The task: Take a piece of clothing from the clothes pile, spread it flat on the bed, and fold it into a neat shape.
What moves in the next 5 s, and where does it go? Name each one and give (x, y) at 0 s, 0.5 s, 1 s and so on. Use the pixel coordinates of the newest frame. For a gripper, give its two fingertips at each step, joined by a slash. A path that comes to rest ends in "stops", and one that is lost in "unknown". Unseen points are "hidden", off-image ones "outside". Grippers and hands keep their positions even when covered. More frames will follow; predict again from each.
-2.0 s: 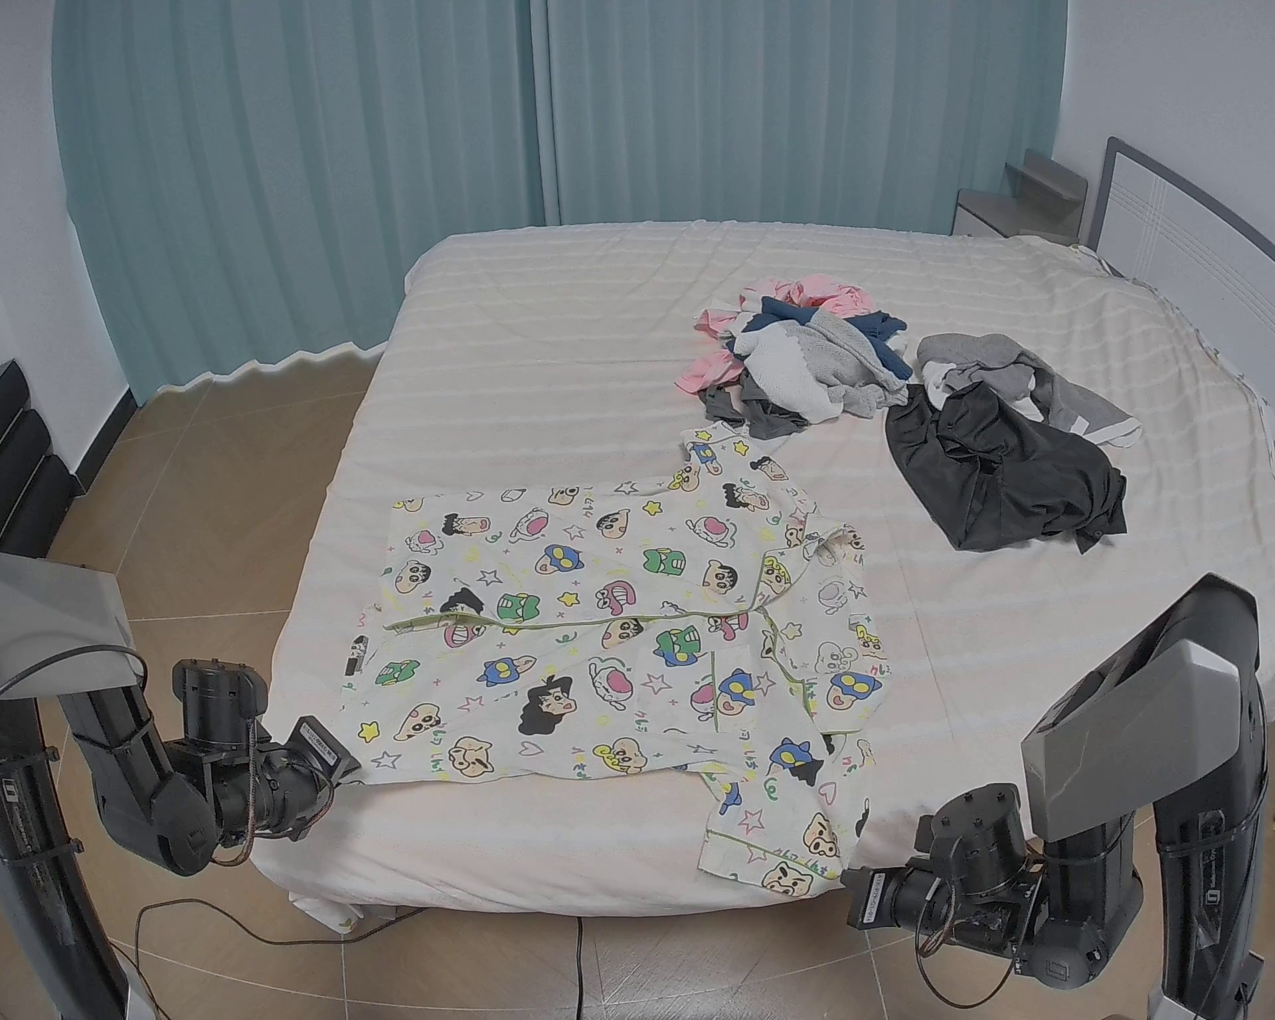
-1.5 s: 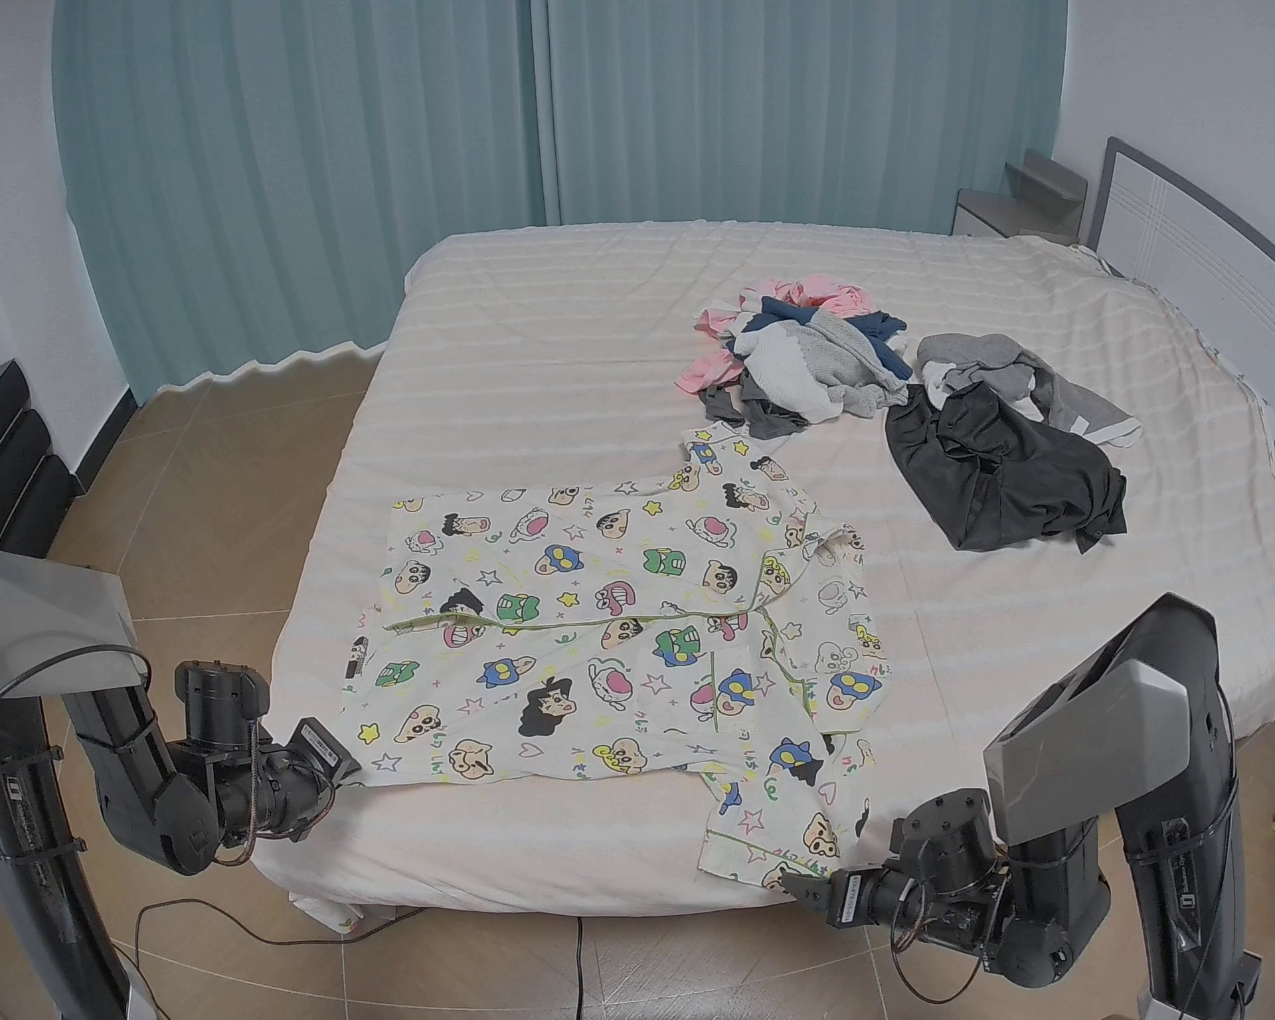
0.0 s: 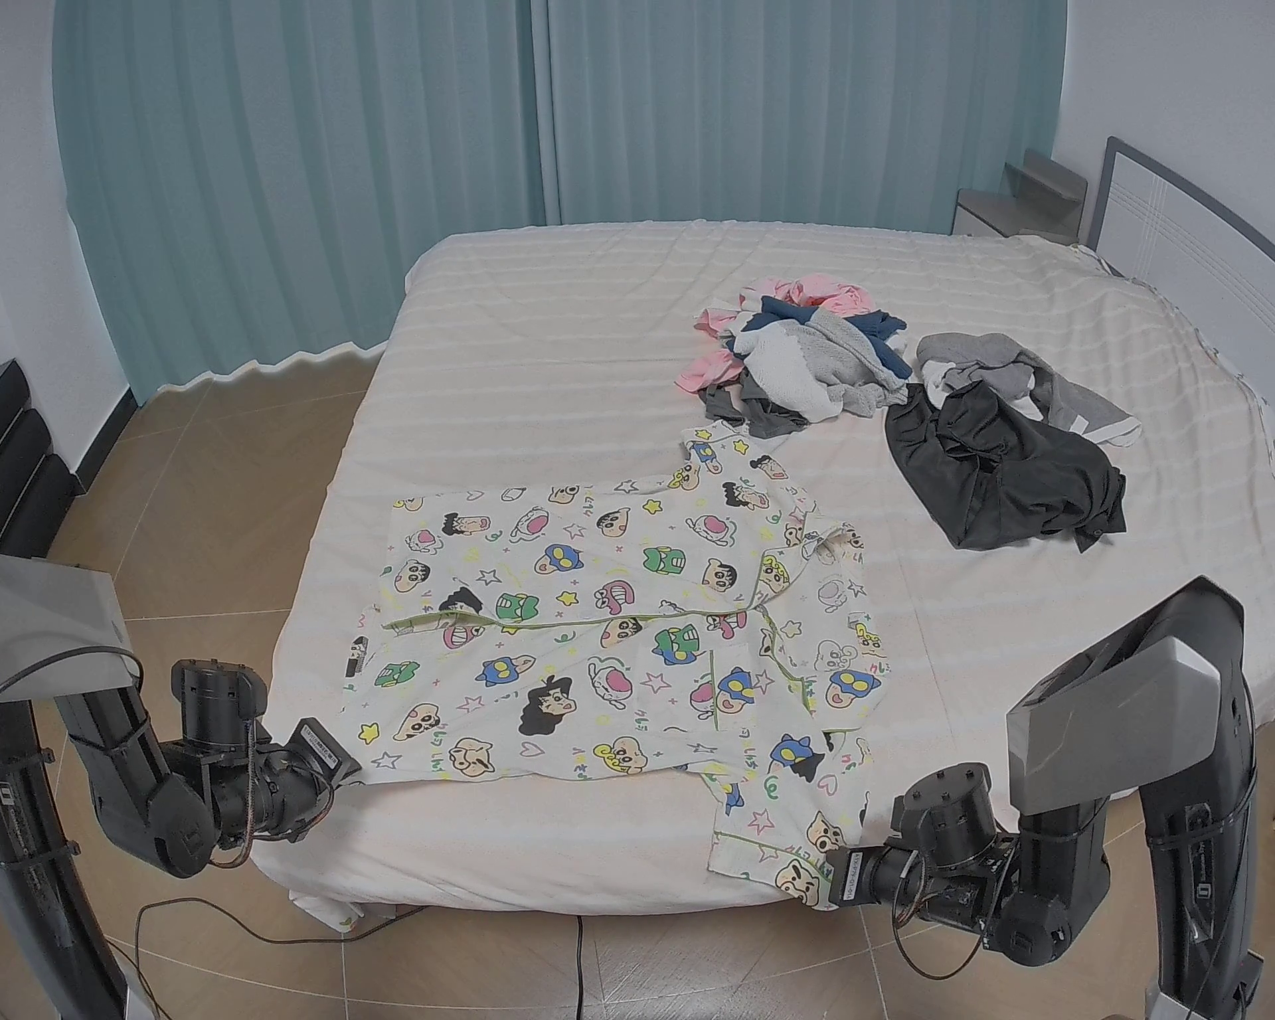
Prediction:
cartoon print pajama shirt: (641, 645) (643, 643) (642, 637) (634, 614) (627, 592) (624, 581) (624, 580) (624, 581) (624, 584) (624, 635) (624, 649)
robot's left gripper: (351, 766)/(353, 763) (348, 775)/(351, 772) (346, 704)/(347, 701) (349, 619)/(352, 616) (359, 568)/(361, 565) (370, 570)/(373, 567) (359, 581)/(375, 557) (318, 588)/(361, 521) (287, 684)/(320, 598) (284, 713)/(304, 626) (285, 738)/(301, 654)
robot's right gripper: (830, 844)/(835, 844) (823, 830)/(828, 830) (835, 754)/(839, 754) (832, 666)/(836, 668) (827, 555)/(831, 558) (834, 543)/(838, 545) (819, 527)/(865, 553) (847, 544)/(908, 581) (859, 618)/(927, 650) (847, 648)/(918, 671) (856, 662)/(921, 701)

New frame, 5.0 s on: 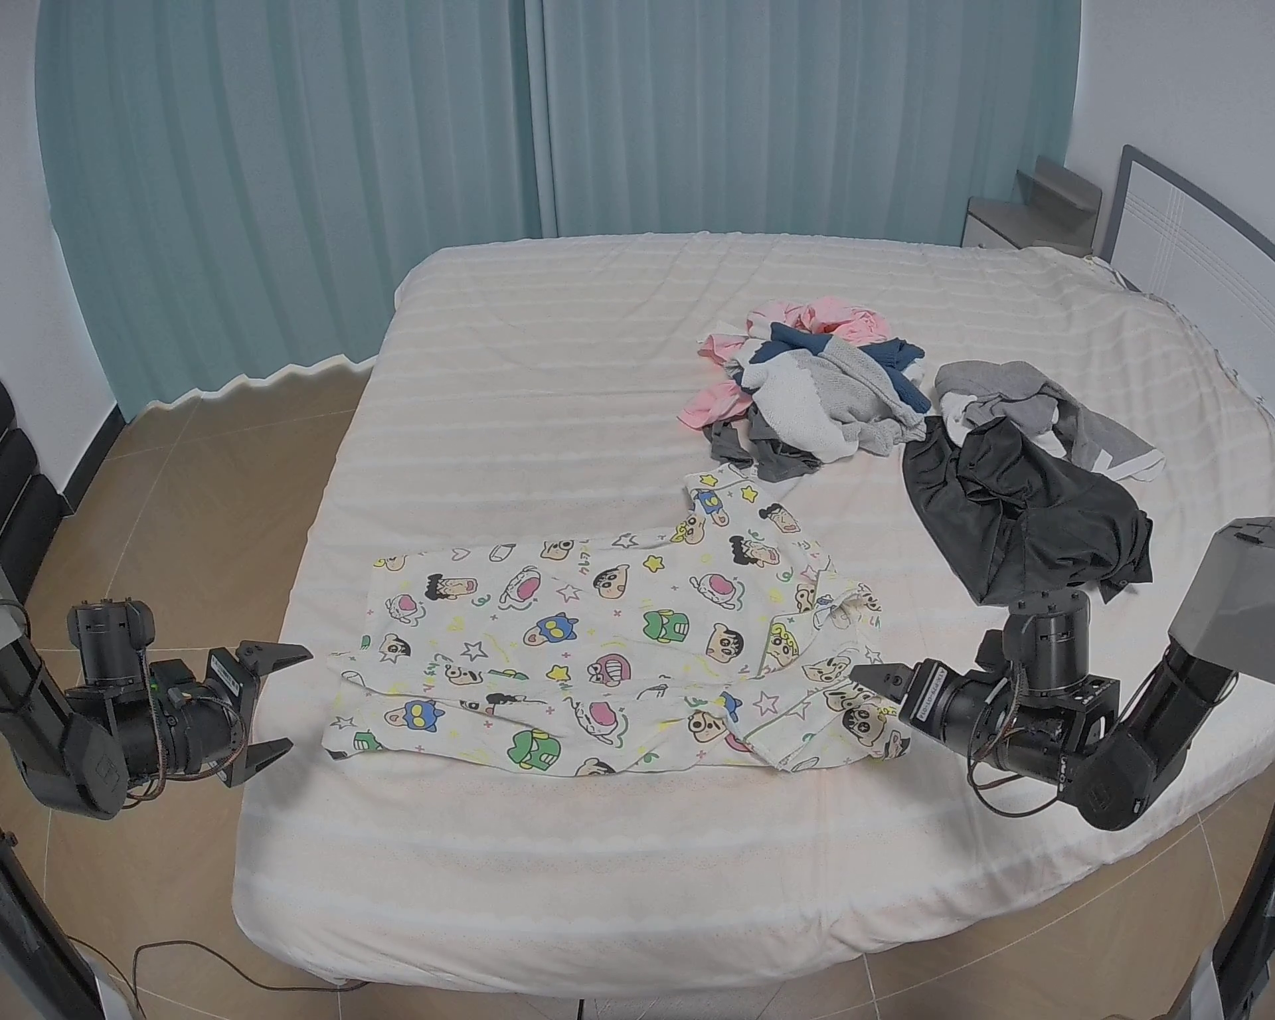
cartoon print pajama shirt: (624, 649) (624, 681) stops
robot's right gripper: (856, 662)/(921, 701) (846, 654)/(903, 701) (830, 670)/(881, 743) (760, 719)/(821, 781) (749, 726)/(812, 786) (769, 745)/(789, 764) (771, 747)/(774, 749) (741, 741)/(744, 743) (740, 773)/(760, 788) (748, 747)/(826, 792) (844, 710)/(912, 756)

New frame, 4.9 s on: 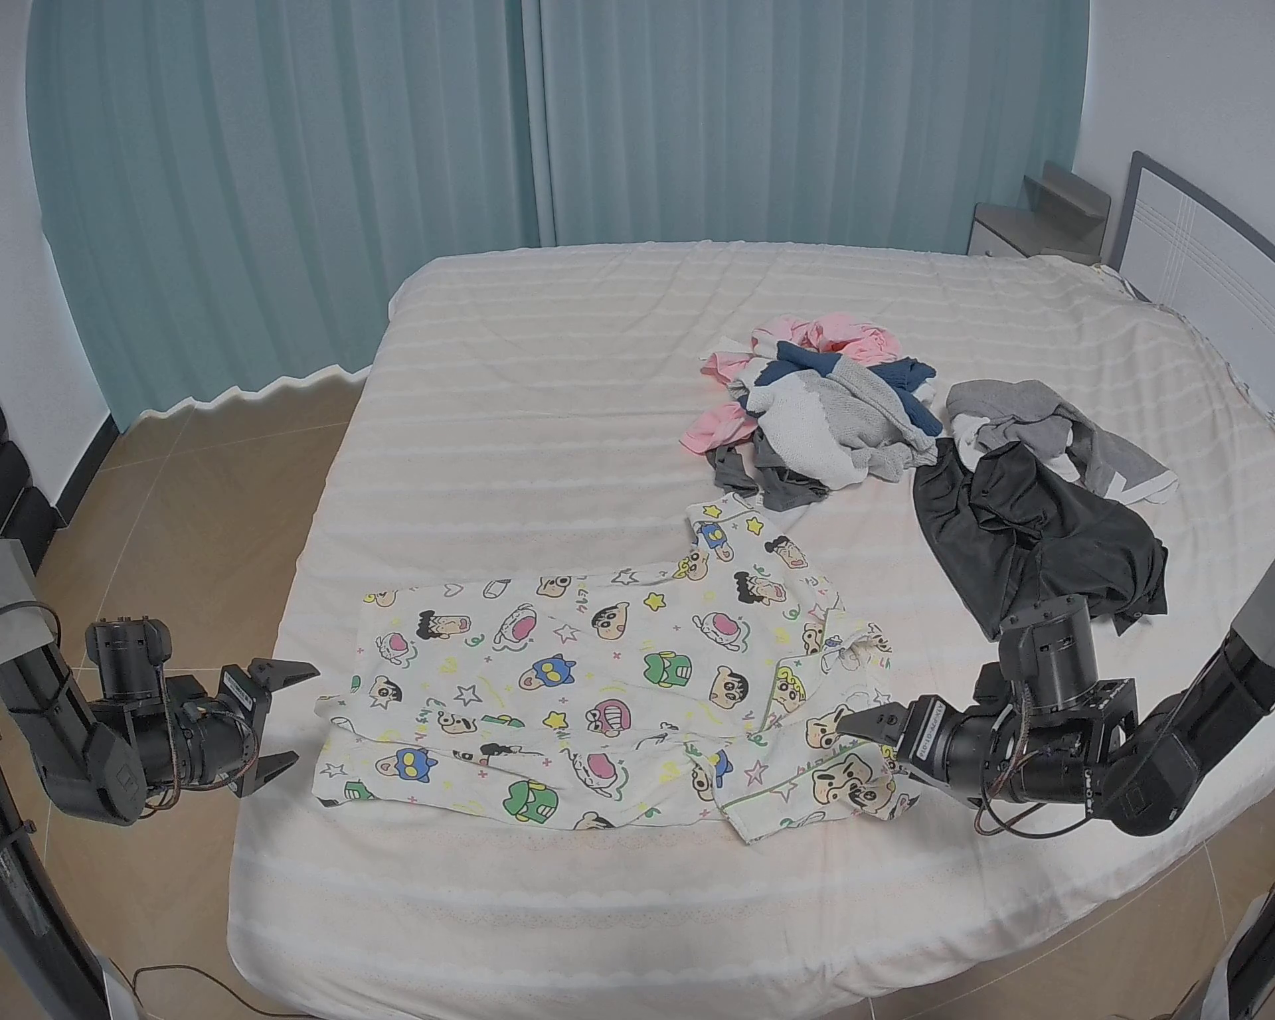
robot's left gripper: (291, 751)/(309, 671) (291, 751)/(309, 671) (291, 752)/(310, 672) (291, 752)/(309, 672) (292, 752)/(310, 672) (291, 752)/(310, 672) (291, 752)/(309, 672) (291, 752)/(310, 672) (292, 753)/(310, 673) (292, 750)/(311, 672) (284, 767)/(334, 734)
robot's right gripper: (840, 716)/(909, 761) (818, 688)/(884, 736) (833, 726)/(857, 742) (850, 731)/(853, 733) (849, 789)/(853, 791) (835, 777)/(900, 809) (842, 698)/(907, 741) (770, 735)/(834, 784) (791, 693)/(845, 746) (844, 661)/(894, 718) (989, 670)/(1037, 709)

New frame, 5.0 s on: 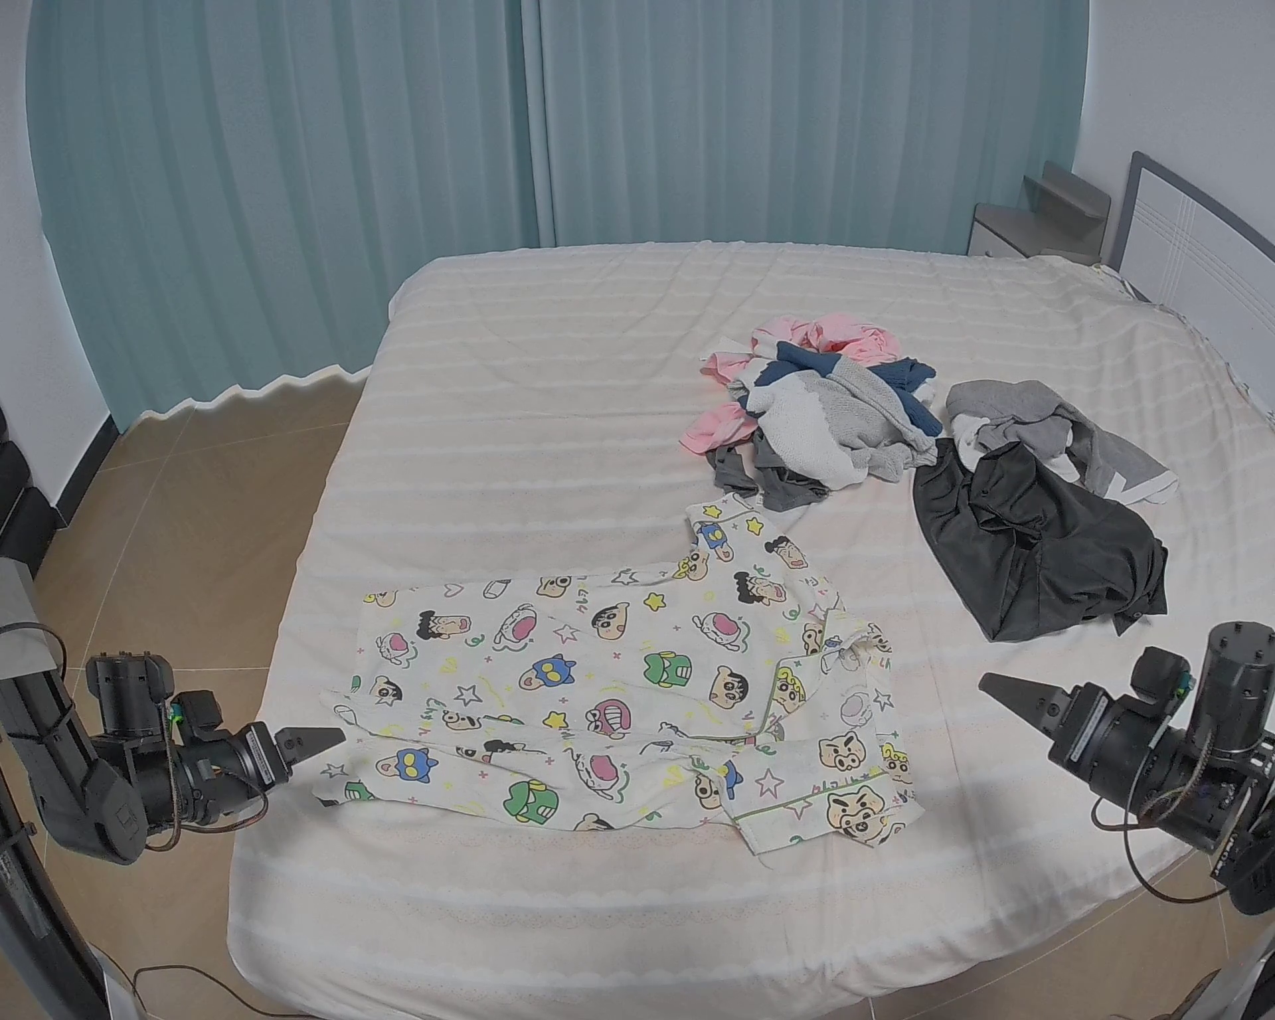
cartoon print pajama shirt: (626, 695) (626, 695) (626, 695) (626, 695) (625, 696) (622, 697) (620, 699) (619, 701) (618, 702) (618, 710) (618, 745)
robot's left gripper: (284, 767)/(334, 734) (286, 722)/(348, 733) (307, 724)/(368, 747) (322, 735)/(382, 753) (352, 749)/(355, 750) (337, 760)/(339, 760) (322, 787)/(324, 788) (302, 794)/(305, 795) (297, 791)/(319, 799) (276, 775)/(319, 743) (258, 738)/(291, 695)
robot's right gripper: (989, 670)/(1037, 709) (1026, 689)/(1066, 719) (1007, 709)/(1044, 731) (1003, 712)/(1041, 734) (999, 716)/(1037, 739) (998, 716)/(1033, 743) (993, 720)/(1030, 747) (991, 721)/(1029, 749) (991, 721)/(1029, 749) (987, 725)/(1026, 753) (979, 732)/(1020, 760)

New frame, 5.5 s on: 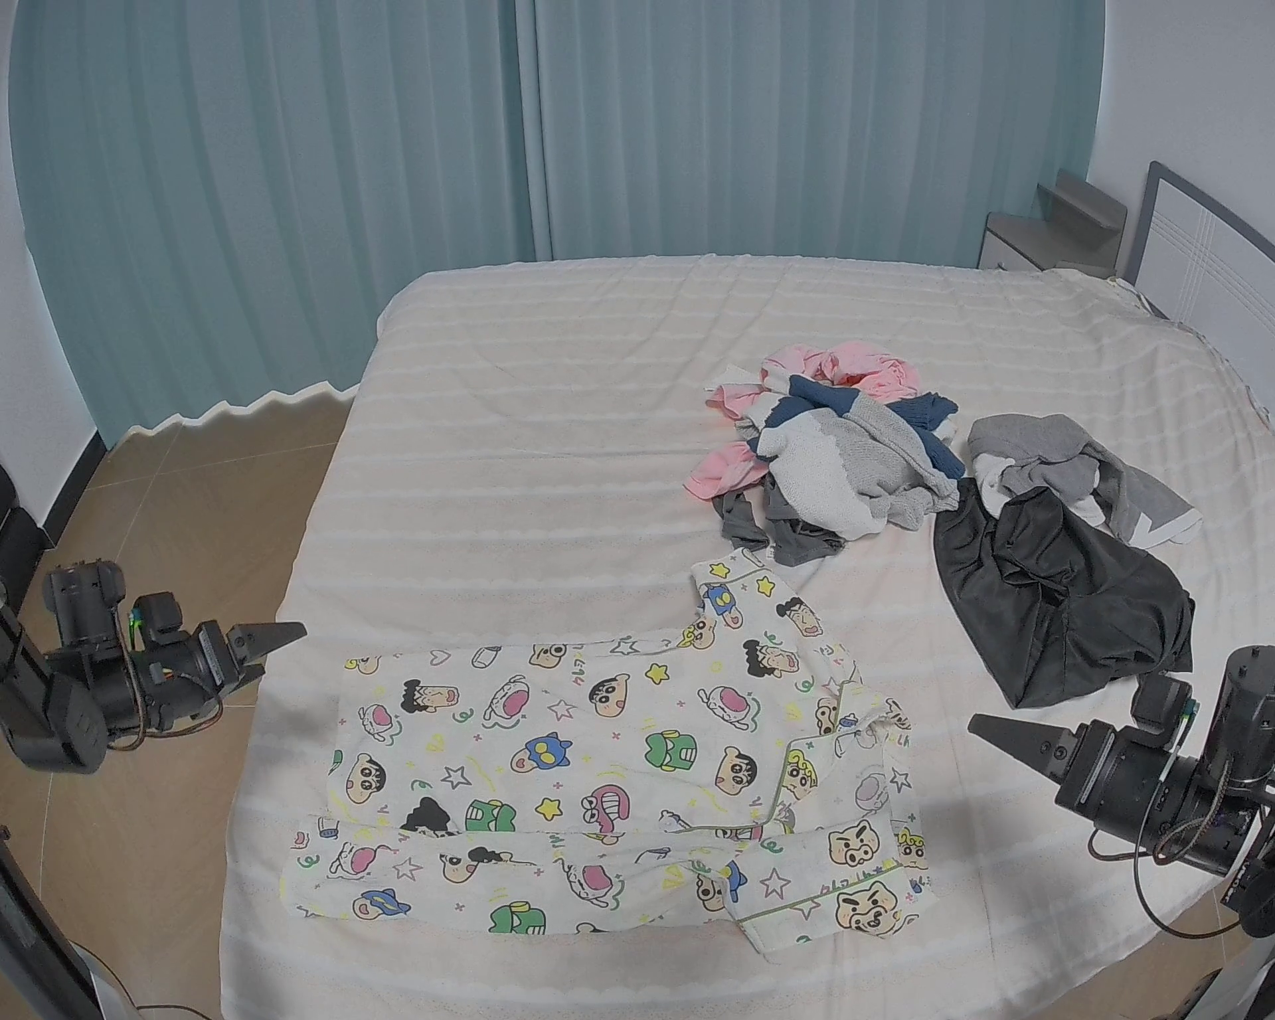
robot's left gripper: (257, 667)/(295, 630) (300, 658)/(362, 635) (308, 674)/(369, 647) (315, 656)/(376, 631) (327, 663)/(389, 648) (337, 673)/(399, 659) (369, 678)/(387, 673) (371, 664)/(374, 663) (360, 654)/(363, 653) (354, 657)/(356, 655) (341, 645)/(343, 644)
robot's right gripper: (979, 711)/(1021, 741) (945, 690)/(995, 725) (928, 666)/(980, 704) (924, 675)/(981, 712) (902, 693)/(962, 727) (899, 689)/(960, 723) (854, 621)/(918, 657) (788, 580)/(857, 605) (763, 576)/(829, 599) (748, 588)/(795, 603) (791, 573)/(794, 574)

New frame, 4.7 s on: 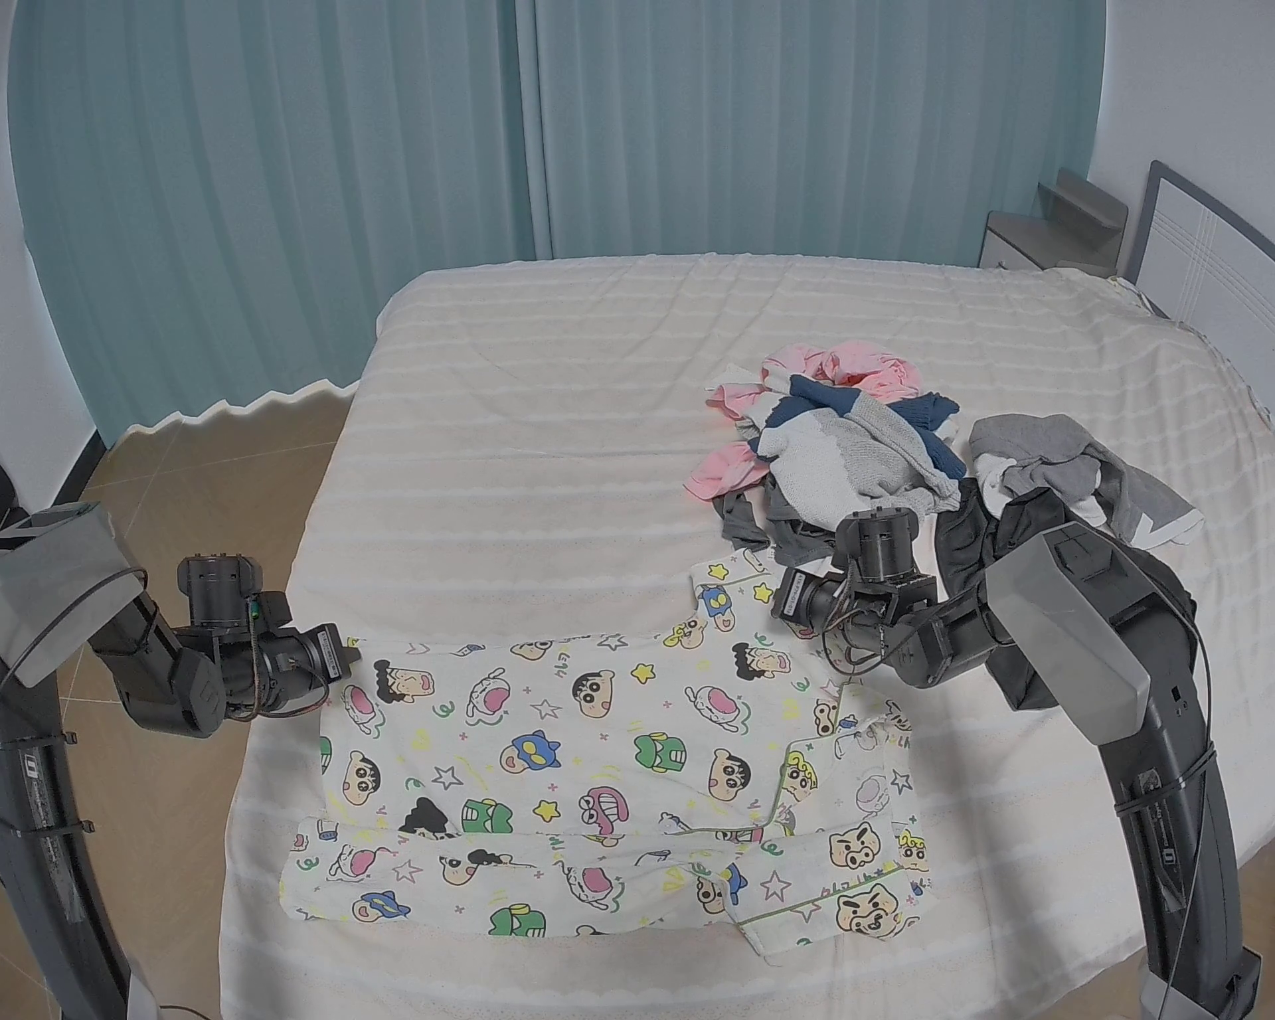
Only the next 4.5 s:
cartoon print pajama shirt: (614, 773) (614, 769) (614, 771) (614, 780) (614, 785) (614, 785) (615, 785) (614, 793) (615, 805) (618, 811)
robot's left gripper: (348, 652)/(350, 651) (338, 642)/(341, 641) (326, 642)/(329, 641) (310, 662)/(313, 662) (311, 675)/(314, 674) (310, 674)/(313, 674) (312, 674)/(315, 674) (306, 674)/(309, 674) (305, 698)/(308, 698) (314, 752)/(317, 753)
robot's right gripper: (777, 585)/(782, 587) (795, 569)/(798, 571) (803, 576)/(805, 577) (832, 602)/(834, 603) (783, 566)/(838, 589) (725, 586)/(788, 602) (760, 606)/(764, 606) (795, 641)/(799, 642) (835, 714)/(838, 713) (825, 756)/(828, 755)

